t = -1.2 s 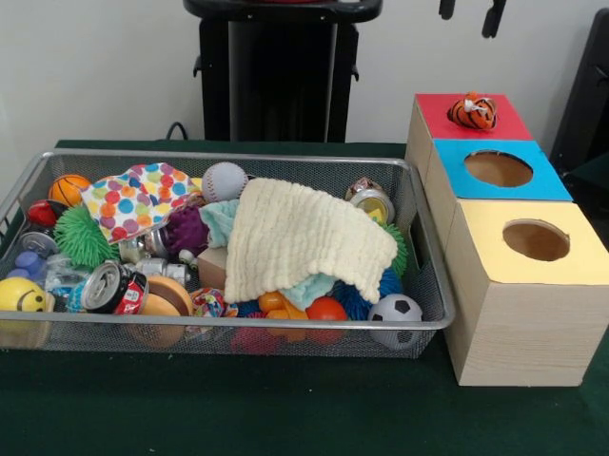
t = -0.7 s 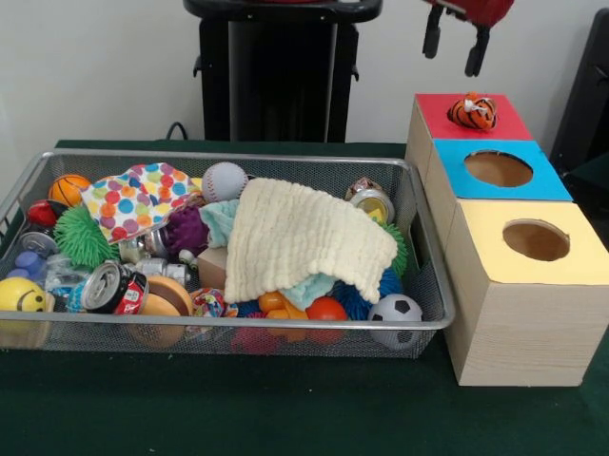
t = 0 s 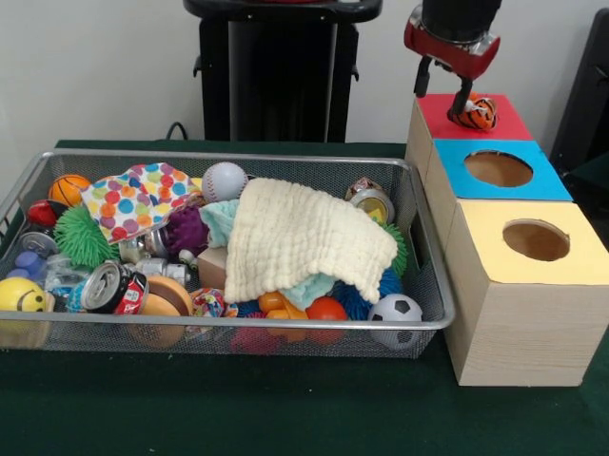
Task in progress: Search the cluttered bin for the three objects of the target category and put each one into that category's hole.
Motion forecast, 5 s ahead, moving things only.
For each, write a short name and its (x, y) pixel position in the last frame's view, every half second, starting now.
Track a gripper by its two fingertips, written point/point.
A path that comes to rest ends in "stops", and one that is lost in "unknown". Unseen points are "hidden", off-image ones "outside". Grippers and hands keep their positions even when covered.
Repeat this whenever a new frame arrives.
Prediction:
gripper: (444, 109)/(417, 96) (452, 119)/(426, 106) (458, 121)/(432, 109) (455, 122)/(429, 109) (441, 106)/(415, 93) (430, 70)/(403, 57) (458, 68)/(428, 55) (491, 88)/(461, 76) (499, 103)/(469, 90) (493, 120)/(463, 107) (489, 141)/(460, 128)

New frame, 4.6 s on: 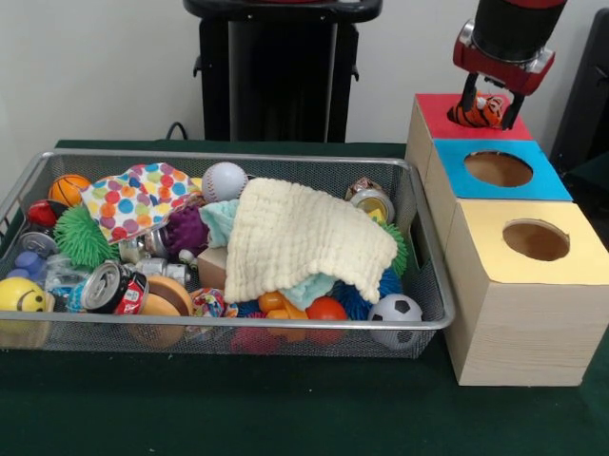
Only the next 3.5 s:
gripper: (492, 124)/(463, 112) (488, 140)/(459, 127) (488, 140)/(459, 127) (487, 137)/(458, 125) (485, 102)/(456, 90) (491, 74)/(463, 63) (471, 79)/(445, 67) (455, 95)/(430, 83)

